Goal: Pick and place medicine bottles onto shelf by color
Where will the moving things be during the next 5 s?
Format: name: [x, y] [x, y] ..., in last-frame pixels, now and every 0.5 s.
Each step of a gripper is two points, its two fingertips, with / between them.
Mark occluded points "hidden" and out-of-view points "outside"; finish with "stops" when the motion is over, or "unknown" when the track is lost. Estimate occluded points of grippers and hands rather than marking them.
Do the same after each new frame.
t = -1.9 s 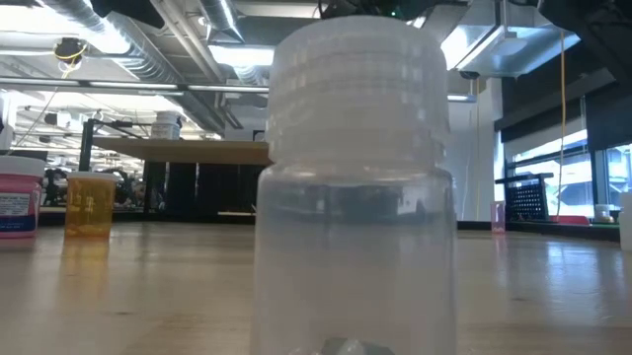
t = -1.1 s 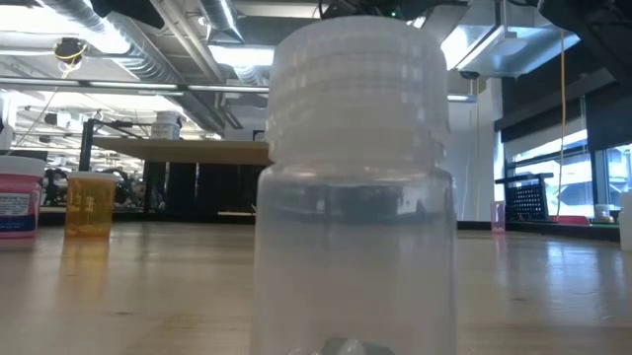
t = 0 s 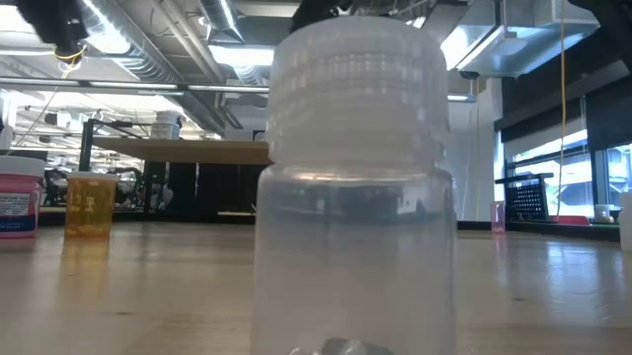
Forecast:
pink medicine bottle with white cap: [13, 197] [13, 197] [13, 197] [13, 197] [13, 197] [13, 197] [13, 197] [13, 197] [13, 197] [14, 195] [15, 107]
robot's left gripper: [64, 47]/[64, 47] [25, 50]/[25, 50] [21, 52]/[21, 52] [25, 54]/[25, 53] [27, 69]/[13, 43] [13, 126]/[0, 101] [12, 161]/outside [20, 181]/[9, 168] [29, 179]/[21, 170] [21, 177]/[16, 171] [31, 97]/[29, 83]
robot's right gripper: [291, 20]/[289, 32] outside stops

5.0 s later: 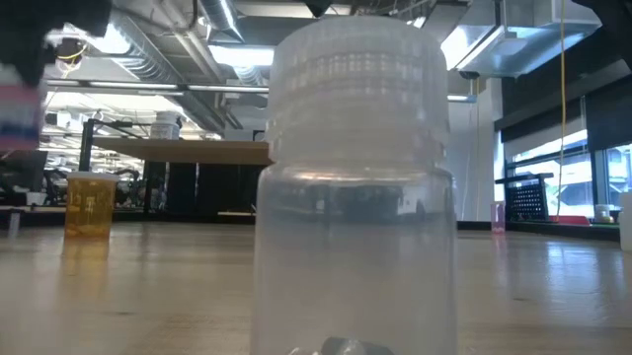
pink medicine bottle with white cap: [15, 107] [85, 31] [143, 32] [193, 40] [207, 73] [222, 106] [232, 126] stops
robot's left gripper: [31, 97]/[29, 83] [90, 21]/[93, 3] outside [195, 41]/[204, 33] [214, 86]/[224, 81] [227, 114]/[237, 111] [233, 120]/[242, 117] [230, 120]/[239, 118] stops
robot's right gripper: outside outside outside [288, 3]/[292, 21] [298, 7]/[309, 17] stops

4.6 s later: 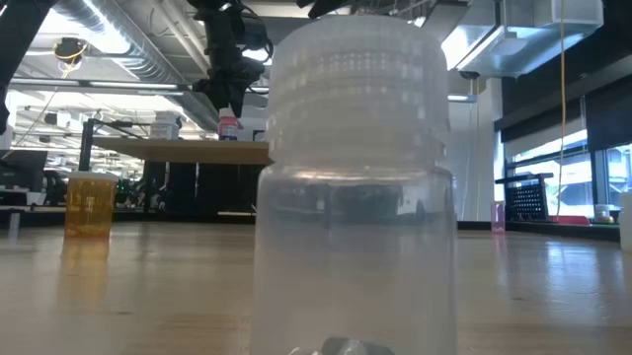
robot's left gripper: [229, 120]/[239, 117] [231, 125]/[241, 121] [230, 125]/[241, 122] [229, 125]/[243, 121] [231, 115]/[246, 111] [220, 68]/[232, 62] [186, 31]/[197, 16] [109, 31]/[122, 5] [93, 47]/[103, 20] [83, 80]/[89, 46] [89, 96]/[98, 67]

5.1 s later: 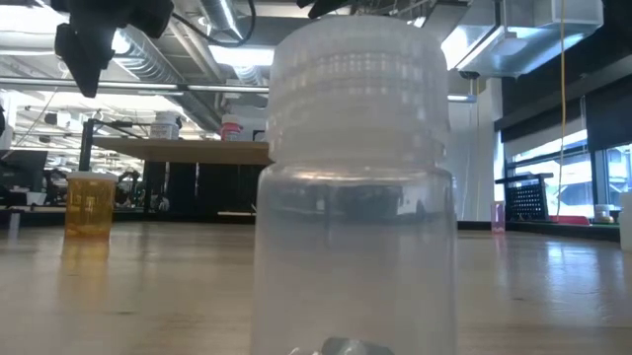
robot's left gripper: [91, 97]/[100, 68] [101, 112]/[106, 93] [112, 118]/[117, 105] [111, 117]/[115, 106] [111, 117]/[115, 106] [111, 117]/[115, 105] [105, 134]/[110, 117] [89, 173]/[94, 166] [87, 192]/[92, 188] [93, 196]/[99, 191] [89, 200]/[94, 198]
robot's right gripper: [297, 6]/[308, 17] [296, 5]/[308, 17] [295, 4]/[307, 16] outside/[301, 10] outside outside stops

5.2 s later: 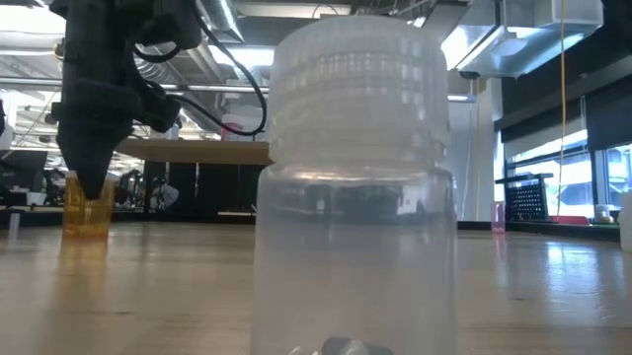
amber pill bottle with white cap: [88, 204] [87, 144] [124, 76] [159, 30] [183, 71] [189, 98] [195, 120] [195, 121] [196, 122] stops
robot's left gripper: [86, 200]/[89, 198] [86, 143]/[88, 135] [107, 48]/[111, 35] [159, 32]/[170, 19] [178, 76]/[190, 71] [189, 106]/[200, 103] [195, 120]/[205, 118] [191, 120]/[201, 119] [193, 120]/[203, 119] [195, 122]/[205, 120] [196, 127]/[205, 126]
robot's right gripper: outside outside outside outside outside/[293, 2] stops

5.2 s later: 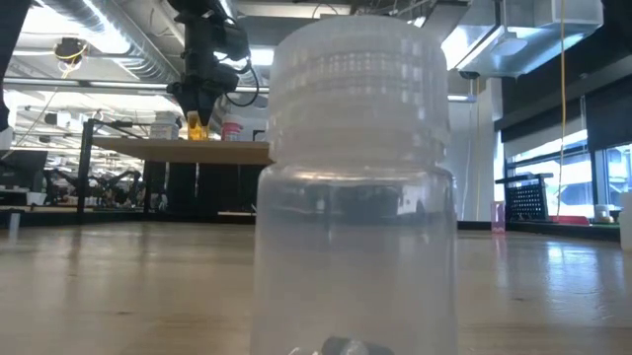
robot's left gripper: [196, 127]/[205, 126] [196, 127]/[206, 126] [195, 127]/[205, 126] [191, 135]/[202, 133] [195, 136]/[205, 134] [197, 136]/[208, 133] [198, 136]/[208, 133] [195, 136]/[209, 134] [195, 132]/[209, 128] [198, 114]/[212, 111] [201, 73]/[211, 66]

